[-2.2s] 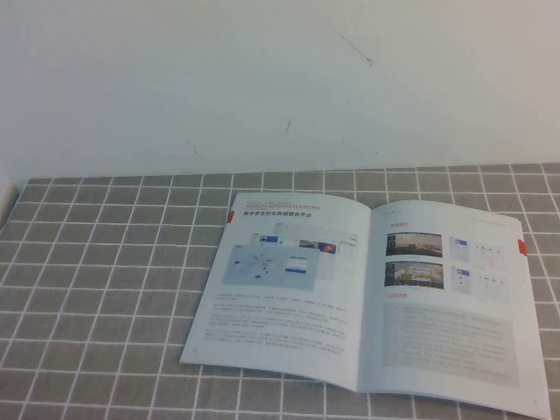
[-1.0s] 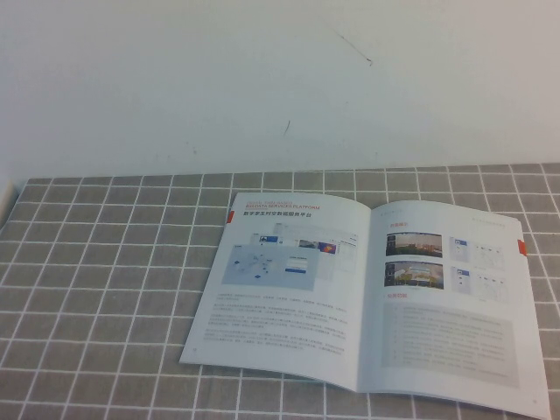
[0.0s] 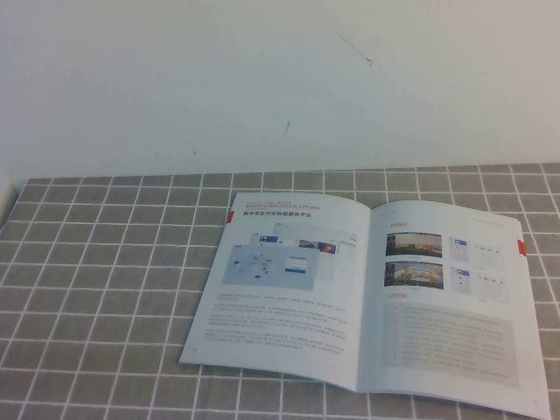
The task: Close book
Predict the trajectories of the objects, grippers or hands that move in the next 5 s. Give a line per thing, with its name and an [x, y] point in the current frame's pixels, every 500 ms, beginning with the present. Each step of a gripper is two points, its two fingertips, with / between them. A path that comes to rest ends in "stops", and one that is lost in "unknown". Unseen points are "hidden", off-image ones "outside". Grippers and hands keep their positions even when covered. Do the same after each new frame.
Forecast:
white illustrated booklet: [367, 297] [367, 297] [367, 297] [367, 297] [367, 297] [367, 297] [367, 297] [367, 297] [382, 295] [422, 288] [442, 290]
left gripper: outside outside outside outside [61, 352]/[64, 370] [118, 324]/[119, 339] [175, 296]/[174, 308] [221, 275]/[220, 284] [251, 282]/[250, 292] [327, 278]/[325, 291] [314, 245]/[314, 284]

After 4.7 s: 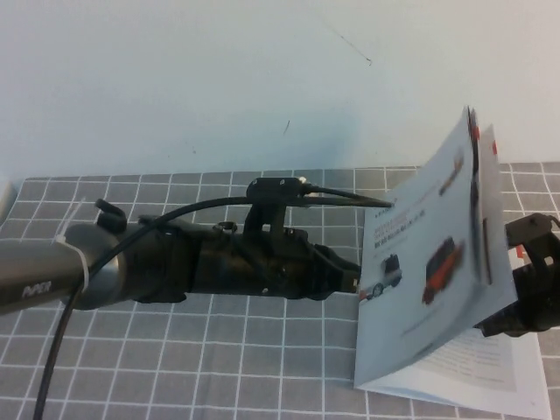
white illustrated booklet: [442, 283] [443, 294] [443, 304] [444, 311] stops
left gripper: [364, 272]/[362, 287] [281, 226]/[281, 281] [197, 181]/[200, 276] [135, 213]/[142, 323] [114, 281]/[122, 370] [95, 335]/[102, 406] outside outside outside outside outside

